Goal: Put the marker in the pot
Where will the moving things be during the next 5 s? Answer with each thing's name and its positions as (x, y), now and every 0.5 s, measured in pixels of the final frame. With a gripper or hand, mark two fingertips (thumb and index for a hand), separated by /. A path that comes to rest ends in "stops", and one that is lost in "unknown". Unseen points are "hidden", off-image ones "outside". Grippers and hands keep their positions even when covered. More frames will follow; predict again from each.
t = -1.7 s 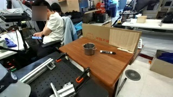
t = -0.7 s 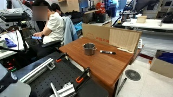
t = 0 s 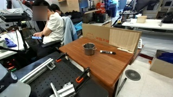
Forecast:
hand on the right: (48, 22)/(48, 20) (47, 23)/(48, 21) (41, 27)/(41, 26) (35, 32)/(34, 32) (29, 36)/(28, 37) stops
gripper: outside outside (93, 0)/(80, 2) (98, 15)/(90, 12) (103, 27)/(99, 22) (107, 38)/(105, 32) (109, 46)/(108, 40) (111, 51)/(112, 45) (110, 56)/(110, 50) (111, 54)/(111, 52) (111, 54)/(111, 53)

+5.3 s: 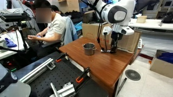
black and white marker: (109, 51) (113, 43) (110, 39) (102, 38) (97, 41) (94, 46) (91, 48) stops
hand on the right: (29, 36)/(28, 37) (29, 36)/(28, 37) (29, 35)/(28, 36) (30, 35)/(28, 36) (31, 35)/(28, 37) (32, 35)/(29, 37) (35, 34)/(31, 36) (35, 34)/(31, 36) stops
gripper: (111, 53)/(111, 52) (116, 45)/(116, 43) (114, 41)/(113, 39) (106, 35)/(105, 33) (101, 42)/(100, 40) (98, 46)/(97, 44) (99, 51)/(97, 46) (100, 50)/(96, 44) (102, 43)/(98, 37) (99, 37)/(95, 31) (99, 37)/(95, 31)

